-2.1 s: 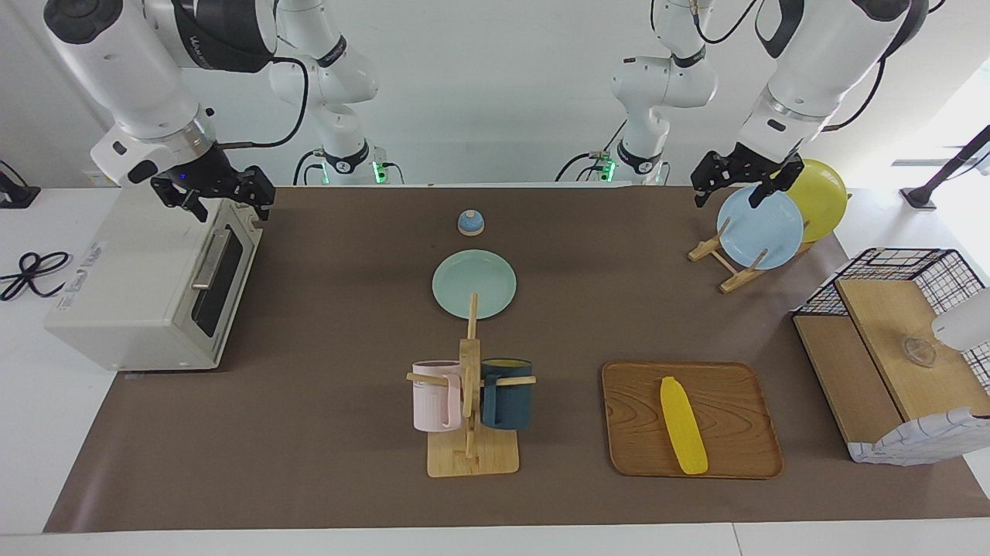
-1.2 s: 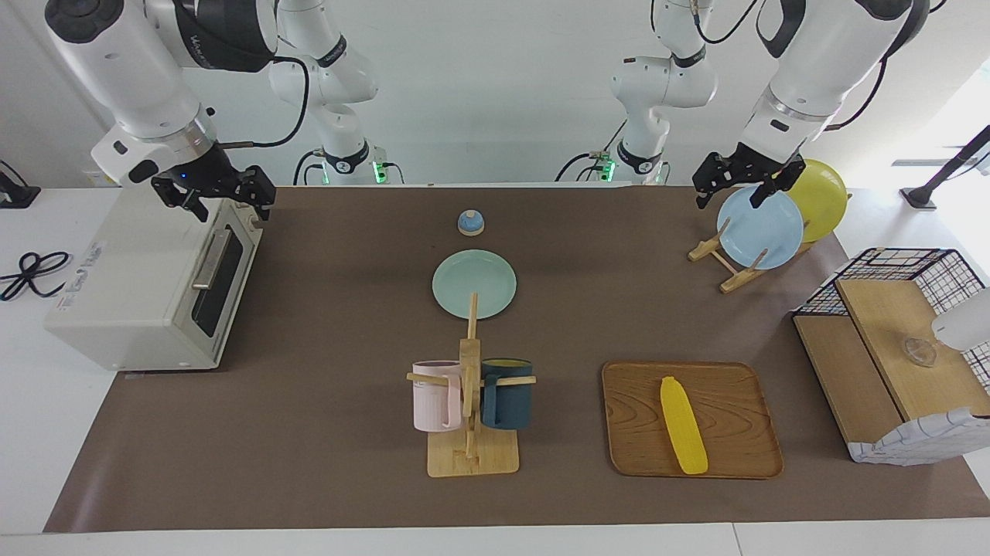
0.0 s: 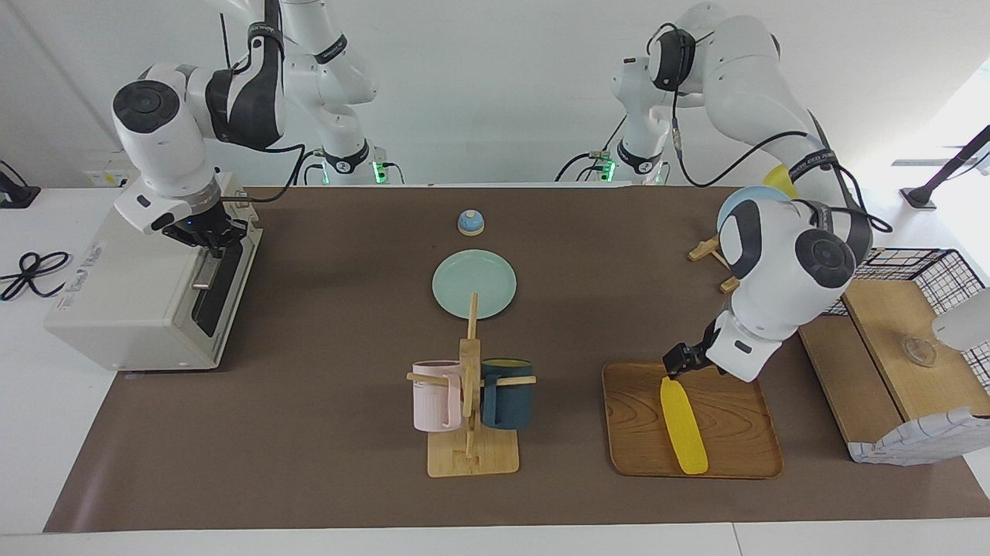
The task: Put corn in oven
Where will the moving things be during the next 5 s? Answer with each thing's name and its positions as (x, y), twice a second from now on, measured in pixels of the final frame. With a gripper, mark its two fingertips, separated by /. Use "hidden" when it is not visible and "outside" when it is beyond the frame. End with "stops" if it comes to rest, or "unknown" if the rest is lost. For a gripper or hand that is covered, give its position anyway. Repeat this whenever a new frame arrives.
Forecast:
yellow corn cob: (682, 425) (682, 425) (682, 425) (682, 425) (682, 425) (683, 421) (679, 383) (616, 314) (549, 291) (491, 279) (482, 288)
oven door with glass window: (223, 281) (223, 281) (222, 281) (221, 281) (230, 285) (238, 288) (247, 291) (257, 297) (265, 302) stops
robot's left gripper: (676, 374)/(721, 369) (695, 418)/(741, 414) (662, 429)/(705, 428) (665, 434)/(709, 433) (669, 437)/(705, 436) (674, 437)/(701, 437) (674, 402)/(702, 400) (603, 320)/(630, 317) (514, 298)/(539, 296) (475, 286)/(499, 287) (466, 297)/(489, 298)
robot's right gripper: (216, 254)/(217, 254) (218, 254)/(218, 254) (218, 255)/(219, 255) (229, 256)/(230, 256) (248, 261)/(248, 261) (270, 269)/(271, 269) (283, 277)/(284, 277) (300, 289)/(300, 289) (313, 304)/(313, 304) (327, 314)/(327, 314) (345, 302)/(346, 302)

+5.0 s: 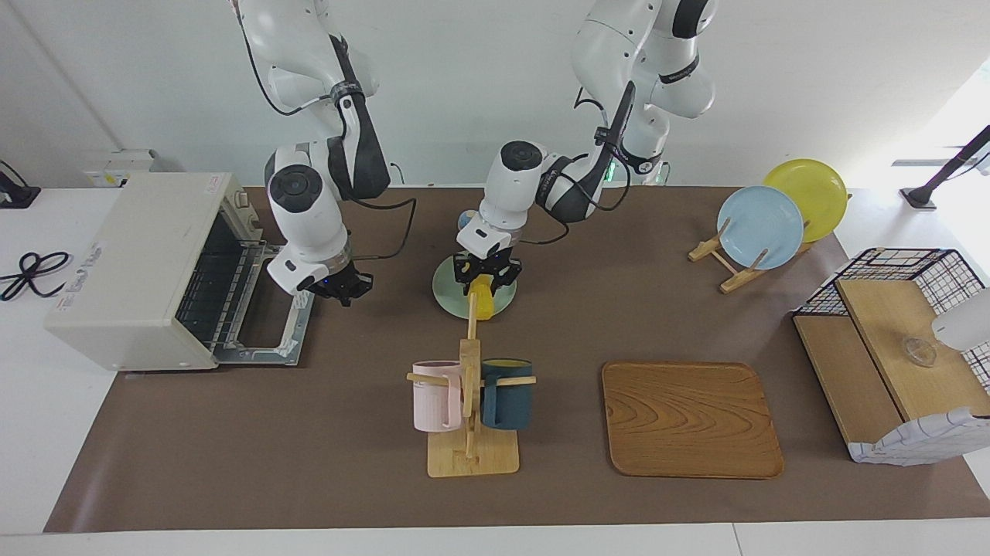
yellow corn cob: (481, 289) (480, 288) (477, 287) (472, 286) (472, 286) (472, 286) (472, 286) (472, 286) (468, 284) (455, 282) (387, 288)
light green plate: (473, 284) (473, 284) (473, 284) (473, 284) (473, 284) (473, 284) (473, 284) (473, 284) (466, 284) (450, 283) (389, 290)
robot's left gripper: (466, 297)/(489, 298) (465, 297)/(489, 299) (462, 291)/(502, 294) (519, 274)/(562, 274) (601, 264)/(646, 262) (712, 240)/(760, 241) (723, 203)/(773, 204) stops
robot's right gripper: (345, 299)/(346, 299) (354, 270)/(377, 268) (346, 227)/(376, 225) (343, 222)/(380, 219) (405, 220)/(440, 218) (496, 241)/(525, 240) (510, 279)/(533, 279) (506, 281)/(526, 280) (507, 280)/(508, 280) (486, 280)/(488, 280) (434, 286)/(435, 286)

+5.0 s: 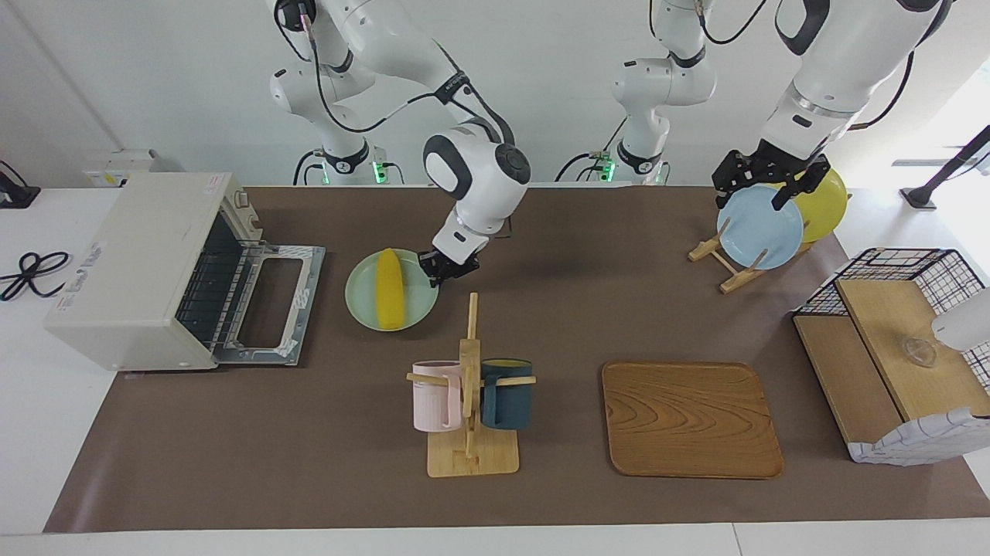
yellow corn cob: (390, 289) (345, 280) (300, 272) (252, 273) (232, 281) (220, 283) stops
light green plate: (391, 290) (344, 282) (297, 273) (249, 275) (229, 282) (220, 284) stops
robot's right gripper: (437, 286)/(438, 286) (375, 277)/(377, 277) (331, 273)/(332, 274) (281, 279)/(282, 280) (271, 282)/(273, 282) (258, 281)/(266, 282) (256, 281)/(264, 282) (248, 281)/(257, 282) (254, 282)/(264, 283) (282, 285)/(286, 285) (328, 289)/(329, 289)

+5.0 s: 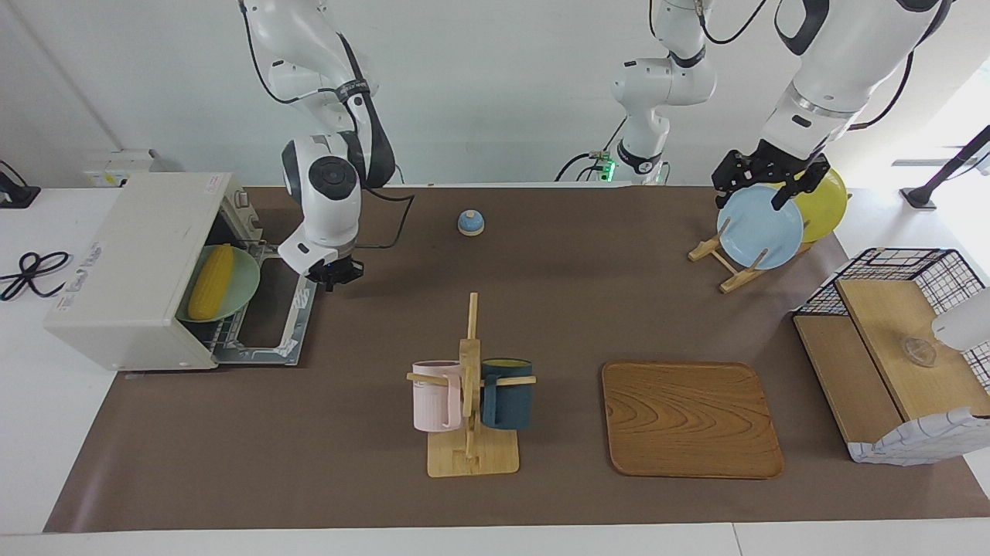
yellow corn cob: (212, 283) (212, 283) (212, 283) (212, 283) (204, 279) (189, 276) hidden hidden hidden hidden hidden
light green plate: (217, 284) (217, 284) (217, 284) (217, 284) (211, 282) (193, 280) hidden hidden hidden hidden hidden
oven door with glass window: (271, 304) (271, 304) (271, 304) (271, 304) (265, 300) (233, 284) (223, 281) stops
robot's right gripper: (328, 289)/(328, 289) (329, 282)/(330, 282) (325, 279)/(325, 279) (321, 278)/(321, 278) (304, 266)/(304, 266) (246, 252)/(247, 252) (207, 245)/(208, 245) (214, 244)/(214, 244) (258, 215)/(262, 215) (236, 205)/(280, 201) (234, 204)/(291, 199)

